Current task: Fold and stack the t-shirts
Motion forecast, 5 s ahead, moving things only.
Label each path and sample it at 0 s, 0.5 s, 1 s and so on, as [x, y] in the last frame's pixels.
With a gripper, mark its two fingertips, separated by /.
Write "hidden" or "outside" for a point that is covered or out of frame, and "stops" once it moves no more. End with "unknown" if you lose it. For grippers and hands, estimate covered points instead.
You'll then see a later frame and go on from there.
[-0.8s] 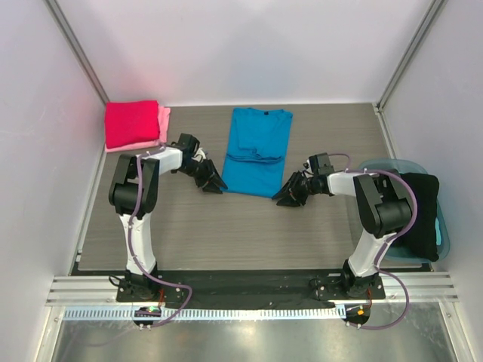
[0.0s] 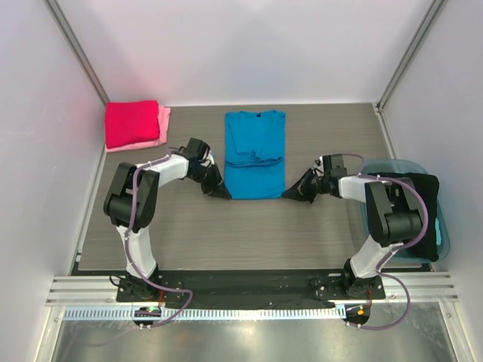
blue t-shirt: [255, 155] [254, 155] [254, 162] [254, 149] [255, 148] [256, 148] [258, 147] [244, 147] [200, 135] [180, 134] [154, 114]
robot's left gripper: [230, 197]/[231, 196] [226, 177]/[227, 176] [220, 181]/[221, 181] [229, 127]/[230, 127] [211, 127]/[222, 122] [211, 146]/[218, 139] [236, 147]/[241, 142] [238, 151]/[238, 150] [190, 132]/[191, 132] [163, 126]/[164, 126] [142, 104]/[143, 104]
robot's right gripper: [283, 195]/[283, 195] [288, 181]/[288, 181] [288, 182]/[288, 182] [287, 126]/[287, 126] [282, 121]/[290, 126] [267, 143]/[275, 145] [268, 143]/[275, 145] [269, 140]/[277, 142] [277, 129]/[286, 130] [277, 142]/[285, 142] [277, 143]/[285, 143]

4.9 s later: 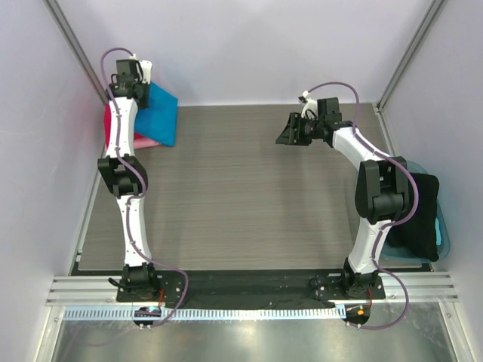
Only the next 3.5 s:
blue t-shirt: [155, 115] [151, 113] [148, 111] [146, 110] [145, 113] [140, 118] [135, 121] [129, 123]
robot's left gripper: [142, 105]/[143, 105] [135, 104]/[136, 104] [133, 102]/[134, 102] [134, 101]/[135, 101] [131, 103]/[132, 103] [118, 112]/[120, 113] [112, 113]/[114, 113] [102, 105]/[122, 109]

